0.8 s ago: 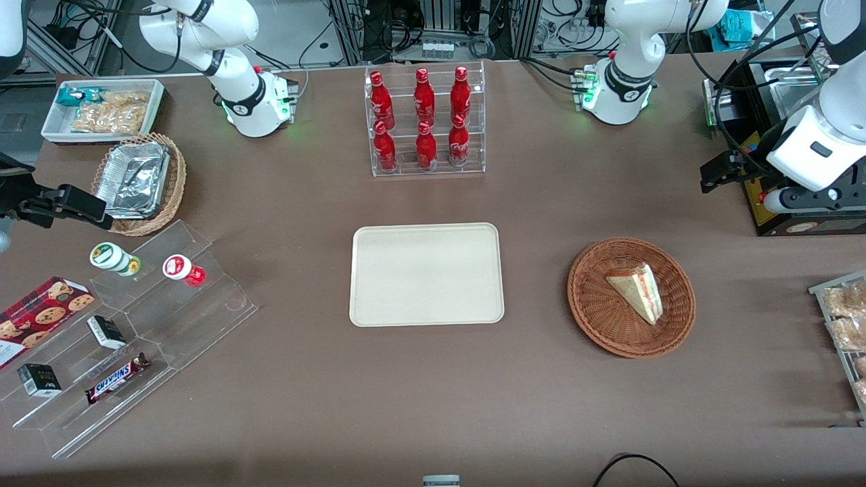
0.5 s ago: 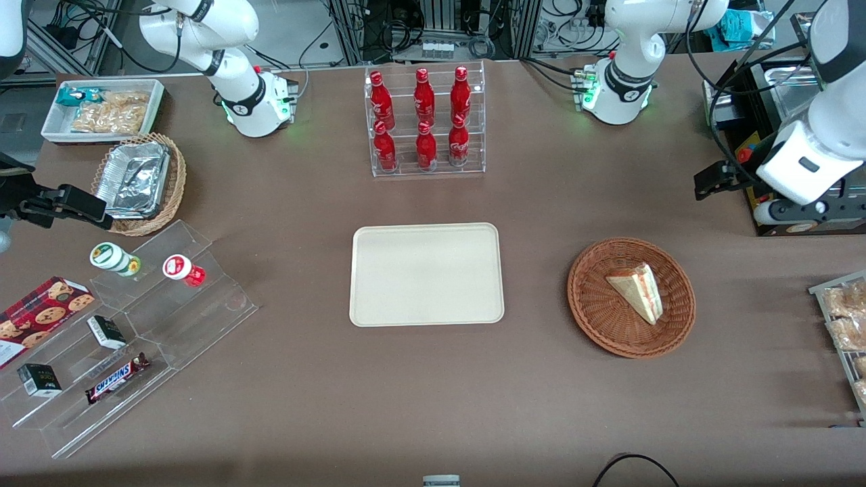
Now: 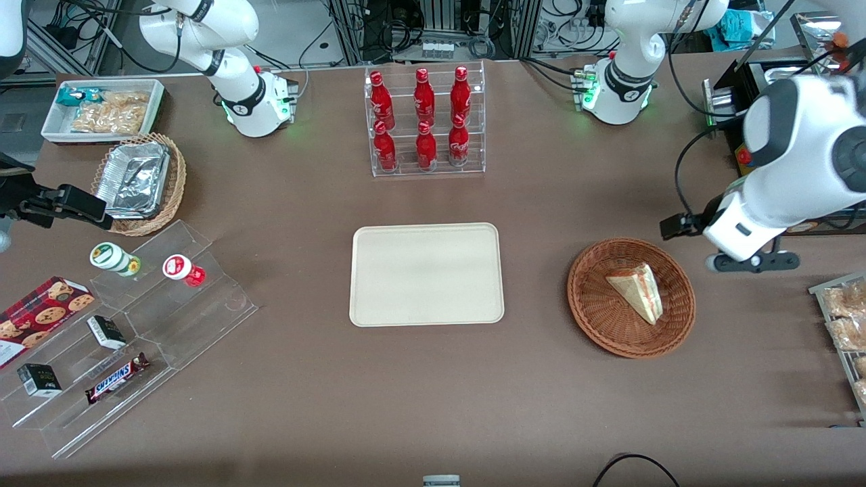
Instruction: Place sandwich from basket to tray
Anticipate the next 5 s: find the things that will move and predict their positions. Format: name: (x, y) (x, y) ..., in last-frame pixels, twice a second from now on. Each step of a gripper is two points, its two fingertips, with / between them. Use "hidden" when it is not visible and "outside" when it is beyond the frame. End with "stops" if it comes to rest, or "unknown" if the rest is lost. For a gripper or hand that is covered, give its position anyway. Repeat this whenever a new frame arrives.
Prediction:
triangular sandwich: (637, 291) (637, 291) (637, 291) (637, 291) (625, 290) (612, 290) (533, 291) (460, 280) (443, 281) (431, 281) (429, 281)
gripper: (667, 235)/(713, 233) (641, 261)/(680, 258) (637, 280)/(666, 260) (623, 296)/(642, 270) (623, 288)/(635, 277) (617, 272)/(623, 270) (524, 269)/(530, 268) (454, 260)/(459, 259) (432, 260)/(437, 259) (426, 264)/(432, 263) (407, 259)/(439, 254)

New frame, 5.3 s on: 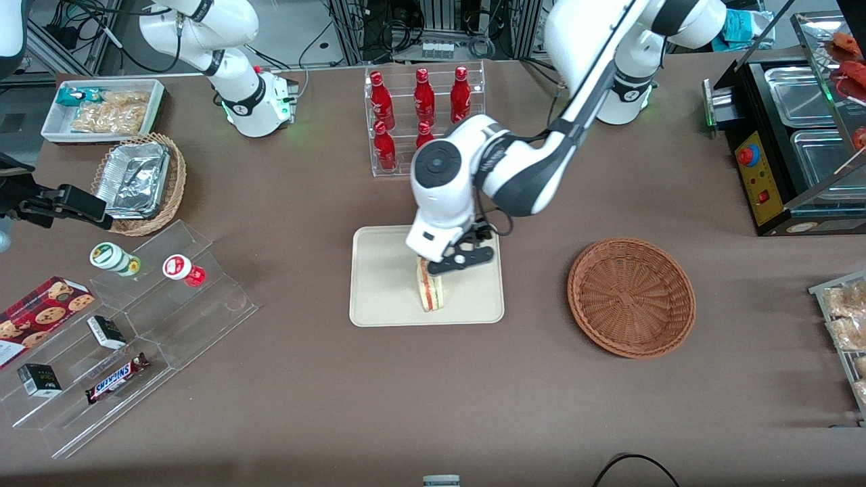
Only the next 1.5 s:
gripper: (435, 256)/(474, 246) (505, 267)/(545, 255) (584, 248)/(628, 242) (651, 212)/(698, 211)

